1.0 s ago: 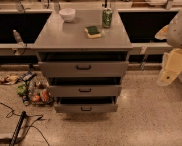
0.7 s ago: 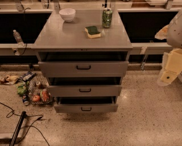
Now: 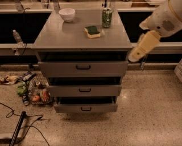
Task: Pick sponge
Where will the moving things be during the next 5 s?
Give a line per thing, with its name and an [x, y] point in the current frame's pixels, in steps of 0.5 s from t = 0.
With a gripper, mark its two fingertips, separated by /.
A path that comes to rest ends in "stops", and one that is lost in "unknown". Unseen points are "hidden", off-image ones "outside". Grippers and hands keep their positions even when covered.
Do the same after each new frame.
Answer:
robot gripper: [132, 59]/[140, 25] [107, 42]/[121, 16] [94, 39]/[113, 17] [92, 39]/[110, 21] [91, 38]/[108, 21] [91, 38]/[107, 22] [90, 38]/[105, 24] [89, 38]/[103, 25] [86, 38]/[100, 27] [85, 37]/[98, 28] [86, 35]/[94, 29]

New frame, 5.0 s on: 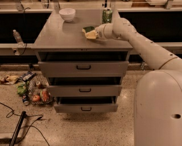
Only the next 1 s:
green and yellow sponge: [90, 32] [86, 28] [81, 19]
robot gripper: [86, 35]/[94, 29] [83, 32]/[90, 24] [79, 24]/[86, 15]

